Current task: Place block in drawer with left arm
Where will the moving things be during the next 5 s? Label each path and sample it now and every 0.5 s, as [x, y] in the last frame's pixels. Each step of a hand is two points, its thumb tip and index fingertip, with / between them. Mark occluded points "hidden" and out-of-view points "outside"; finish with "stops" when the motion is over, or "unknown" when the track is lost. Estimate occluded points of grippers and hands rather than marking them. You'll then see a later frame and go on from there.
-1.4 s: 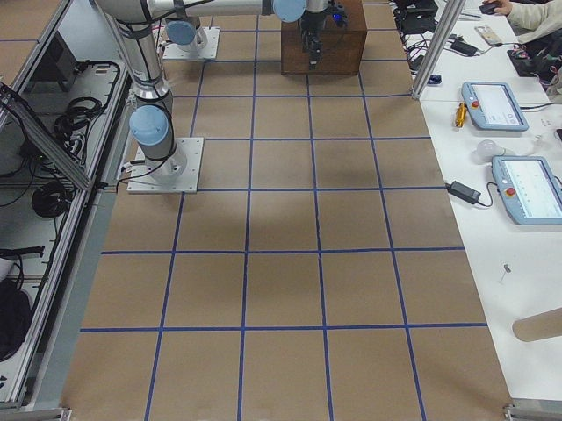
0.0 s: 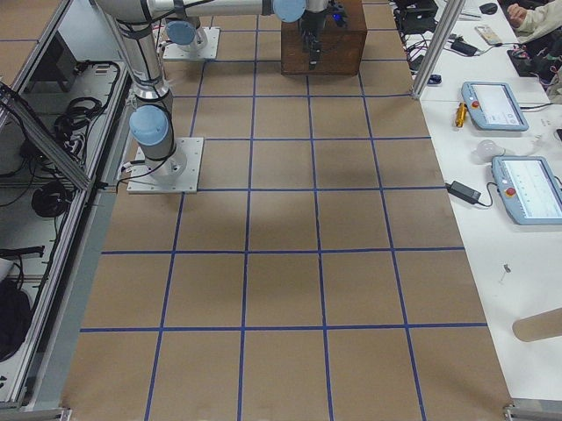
human hand: [511, 17]/[508, 11] [513, 23]/[510, 18] [515, 30]/[512, 25] [516, 35]/[513, 31] stops

